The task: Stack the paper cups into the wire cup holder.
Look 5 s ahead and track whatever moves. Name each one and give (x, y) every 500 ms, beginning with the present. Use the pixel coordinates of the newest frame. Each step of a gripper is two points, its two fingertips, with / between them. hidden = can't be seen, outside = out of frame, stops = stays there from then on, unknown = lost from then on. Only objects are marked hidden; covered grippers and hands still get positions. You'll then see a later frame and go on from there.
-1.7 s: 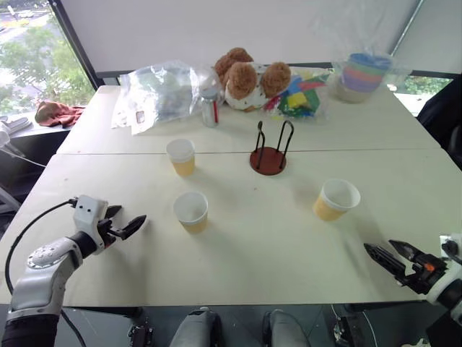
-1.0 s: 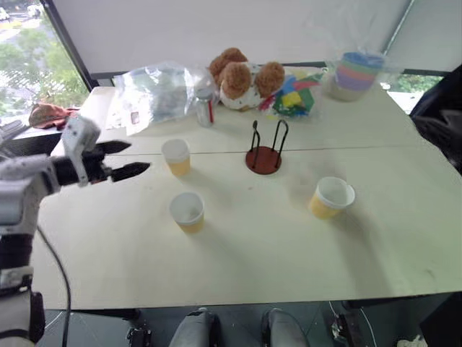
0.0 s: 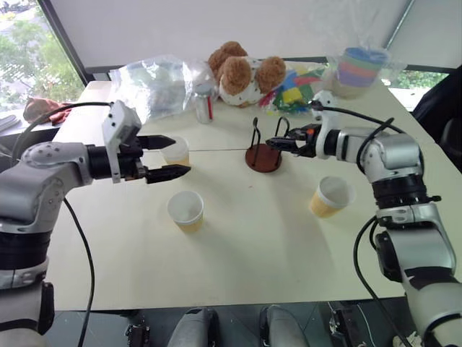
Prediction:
wire cup holder with wooden base: (269, 150) (260, 146) (258, 157) (262, 170) stops
yellow and white paper cup: (334, 198) (334, 198) (334, 198) (334, 198) (334, 198) (334, 198) (333, 193) (288, 135) (268, 140) (259, 167) (263, 167)
left gripper: (177, 142)/(191, 168) (174, 139)/(190, 166) (179, 140)/(193, 167) (186, 141)/(197, 169) (196, 152)/(200, 184) (206, 162)/(206, 198) (204, 161)/(205, 196) (201, 155)/(203, 190) (200, 158)/(203, 192) (193, 161)/(195, 197) (173, 175)/(165, 214)
right gripper: (270, 139)/(265, 142) (268, 135)/(263, 139) (264, 149)/(265, 160) (274, 160)/(259, 174) (311, 172)/(290, 194) (328, 187)/(316, 212) (330, 191)/(323, 202) (291, 136)/(286, 147) (272, 133)/(270, 146) (269, 143)/(273, 162) (288, 159)/(291, 181)

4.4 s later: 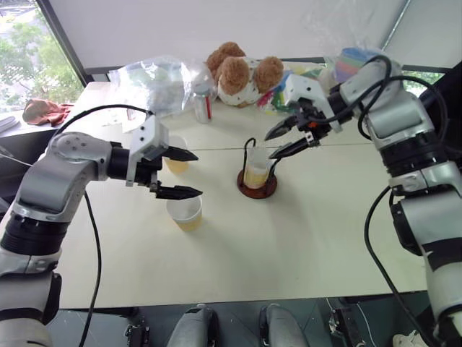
yellow and white paper cup: (258, 167) (262, 167) (265, 168) stops
yellow and white paper cup: (188, 210) (188, 210) (188, 210) (188, 210) (191, 177) (258, 122) (276, 129) (273, 147) (269, 164) stops
left gripper: (199, 159)/(203, 193) (171, 171)/(163, 211) (182, 194)/(172, 228) (191, 216)/(183, 233) (188, 185)/(188, 189) (254, 126)/(256, 137) (274, 132)/(275, 145) (246, 112)/(249, 129) (219, 93)/(222, 113) (190, 117)/(192, 141) (185, 137)/(187, 157)
right gripper: (264, 140)/(269, 158) (289, 155)/(293, 177) (283, 178)/(282, 197) (281, 194)/(276, 210) (297, 189)/(290, 203) (343, 169)/(331, 183) (350, 181)/(335, 192) (332, 170)/(319, 184) (315, 158)/(302, 176) (296, 178)/(286, 195) (296, 191)/(286, 206)

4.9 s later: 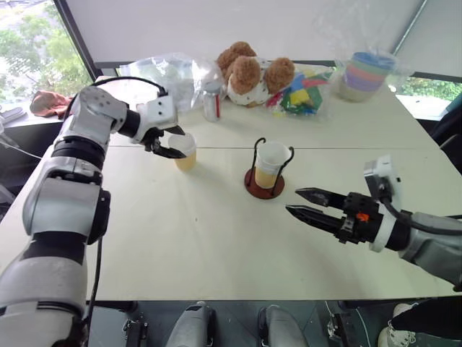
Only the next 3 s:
yellow and white paper cup: (179, 154) (181, 152) (202, 150) (236, 146) (271, 142) (274, 159) (271, 160)
left gripper: (186, 134)/(187, 156) (185, 149)/(187, 159) (204, 152)/(206, 159) (237, 147)/(237, 157) (269, 143)/(269, 155) (251, 115)/(252, 136) (199, 119)/(213, 136)
right gripper: (295, 191)/(285, 206) (300, 190)/(289, 206) (314, 187)/(302, 202) (334, 182)/(320, 197) (355, 177)/(338, 191) (370, 169)/(351, 179) (378, 163)/(358, 168)

